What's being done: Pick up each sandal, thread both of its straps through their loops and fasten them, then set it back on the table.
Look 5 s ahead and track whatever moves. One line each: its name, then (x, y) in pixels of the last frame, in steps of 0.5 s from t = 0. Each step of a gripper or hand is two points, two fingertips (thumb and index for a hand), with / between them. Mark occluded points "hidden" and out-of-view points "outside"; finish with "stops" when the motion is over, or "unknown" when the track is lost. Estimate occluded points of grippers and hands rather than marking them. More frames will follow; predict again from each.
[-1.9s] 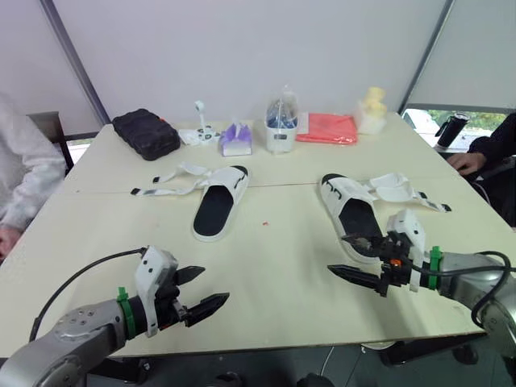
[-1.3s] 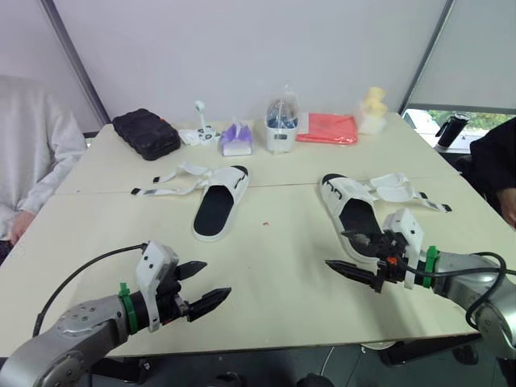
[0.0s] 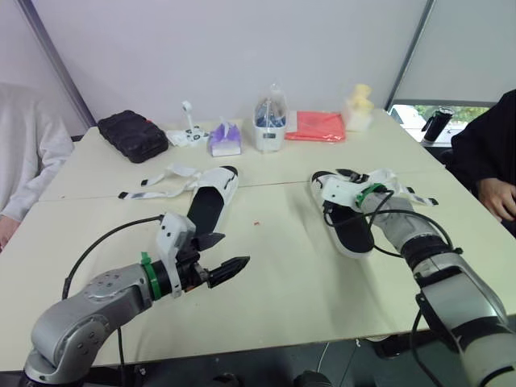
white and black sandal: (343, 211) (331, 202) (322, 217) (314, 238) (311, 249) (311, 248) (318, 249) (322, 249) (322, 248) stops
left gripper: (226, 235)/(250, 257) (222, 235)/(248, 255) (225, 236)/(249, 257) (228, 237)/(252, 260) (243, 237)/(259, 258) (272, 250)/(276, 261) (290, 262)/(290, 268) stops
right gripper: (329, 179)/(335, 169) (309, 188)/(306, 182) (299, 207)/(292, 199) (293, 227)/(283, 218) (307, 239)/(299, 222) (340, 207)/(352, 179) (331, 175)/(337, 159) (310, 178)/(302, 172) (297, 188)/(286, 181) (297, 184)/(292, 178) (307, 185)/(302, 181)
human hand on the right: (486, 206)/(502, 222) (482, 201)/(497, 218) (478, 199)/(493, 216) (474, 198)/(489, 214) (474, 193)/(494, 206) (471, 192)/(494, 202) (478, 201)/(496, 215) (481, 203)/(497, 219) (478, 201)/(494, 217) stops

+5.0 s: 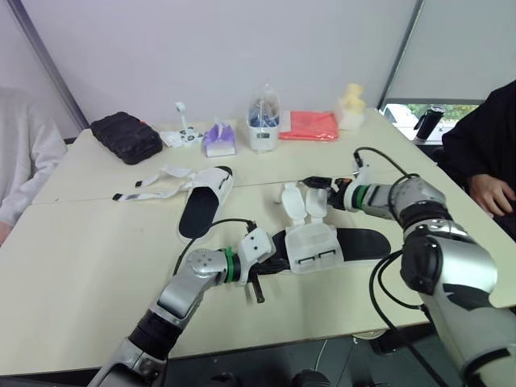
right gripper: (307, 185)/(302, 181) (310, 181)/(304, 173) (301, 177)/(298, 174) (309, 230)/(312, 221) (322, 228)/(320, 214) (331, 212)/(328, 187) (331, 178)/(313, 169) (328, 177)/(315, 170) (325, 176)/(318, 171) (322, 175)/(321, 172) (321, 189)/(320, 186)
human hand on the right: (476, 200)/(493, 217) (476, 200)/(493, 217) (478, 201)/(494, 218) (472, 198)/(488, 214) (474, 198)/(490, 214) (477, 197)/(492, 212) (505, 192)/(514, 202) (501, 181)/(512, 189) (497, 170)/(510, 176) (493, 159)/(508, 163) outside

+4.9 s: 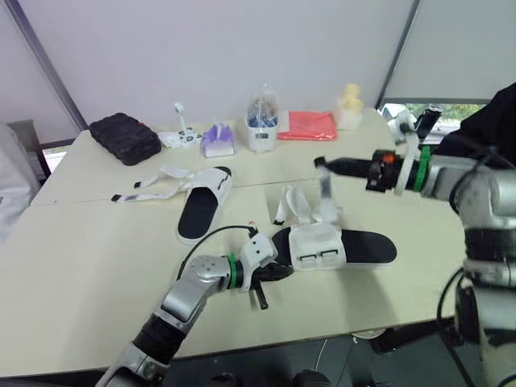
white and black sandal: (328, 244) (332, 247) (332, 248) (339, 249) (342, 250) (344, 250) (346, 251) (344, 251) (346, 248) stops
left gripper: (293, 268)/(293, 271) (294, 271)/(294, 274) (296, 257)/(296, 261) (303, 256)/(303, 260) (308, 252)/(308, 257) (313, 248)/(313, 253) (318, 244)/(318, 250) (317, 246)/(317, 252) (315, 251)/(315, 256) stops
right gripper: (324, 167)/(322, 164) (310, 277)/(309, 274) (379, 260)/(368, 307) (339, 280)/(330, 294) (334, 280)/(321, 292) (328, 281)/(313, 289) (322, 281)/(304, 287) (312, 288)/(309, 287) (332, 226)/(330, 224) (337, 230)/(335, 228) (343, 234)/(340, 232)

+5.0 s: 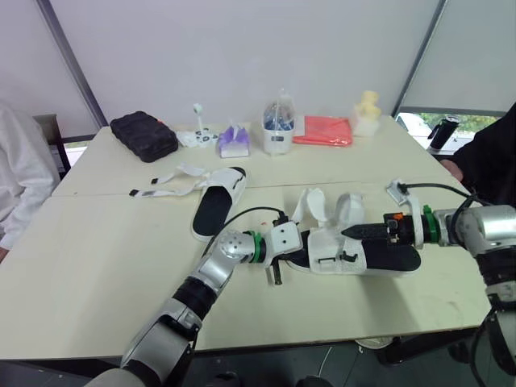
white and black sandal: (348, 248) (348, 248) (348, 249) (348, 250) (352, 254) (353, 256) (352, 253) (350, 250) (350, 251) (353, 255) (354, 258)
left gripper: (314, 252)/(314, 257) (314, 252)/(314, 257) (315, 252)/(315, 257) (315, 252)/(315, 257) (316, 252)/(316, 258) (317, 255)/(317, 261) (321, 261)/(321, 266) stops
right gripper: (343, 234)/(340, 232) (343, 229)/(341, 228) (344, 229)/(341, 227) (344, 244)/(342, 242) (341, 250)/(339, 248) (349, 250)/(344, 254) (366, 264)/(360, 272) (362, 272)/(359, 278) (359, 302)/(357, 305) (362, 312)/(361, 315) (350, 260)/(349, 263)
human hand on the right: (460, 181)/(446, 169) (460, 181)/(446, 169) (460, 181)/(446, 169) (460, 181)/(447, 169) (460, 181)/(447, 169) (461, 181)/(448, 170) (467, 184)/(453, 173) (470, 186)/(456, 174) (468, 186)/(454, 175) (465, 188)/(452, 177) (464, 189)/(451, 177)

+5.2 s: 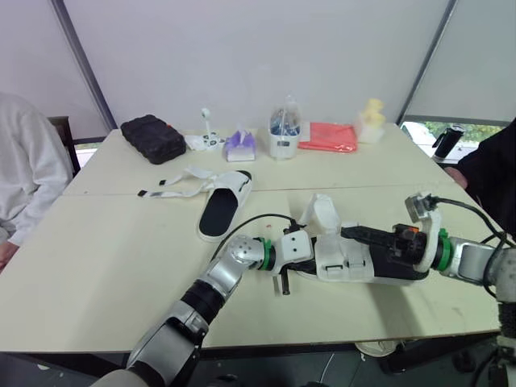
right gripper: (342, 230)/(340, 233) (360, 187)/(351, 193) (339, 218)/(332, 225) (333, 224)/(329, 227) (334, 225)/(331, 229) (328, 229)/(324, 243) (322, 234)/(318, 246) (330, 221)/(327, 227) (338, 212)/(335, 214) (343, 220)/(340, 222) (347, 227)/(345, 230)

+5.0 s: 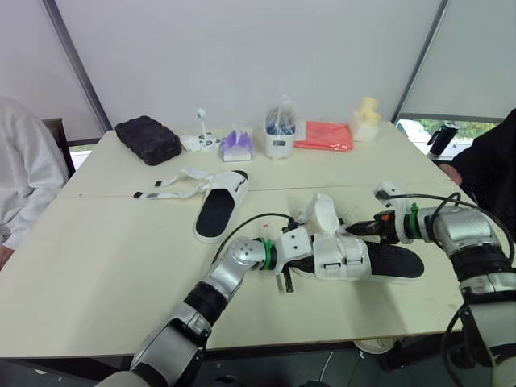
white and black sandal: (352, 256) (352, 256) (352, 256) (352, 256) (352, 256) (348, 255) (342, 253) (347, 254) stops
left gripper: (322, 259)/(322, 264) (322, 259)/(322, 264) (322, 259)/(322, 264) (322, 259)/(322, 265) (322, 260)/(322, 265) (318, 256)/(318, 262) (313, 252)/(313, 258) (318, 254)/(318, 260) (321, 257)/(321, 263) stops
right gripper: (347, 227)/(345, 230) (346, 228)/(343, 231) (334, 181)/(330, 182) (324, 199)/(320, 200) (299, 198)/(295, 199) (309, 194)/(305, 195) (329, 190)/(324, 192) (325, 194)/(320, 196) (309, 205)/(304, 209) (306, 218)/(307, 225) (306, 217)/(305, 221)

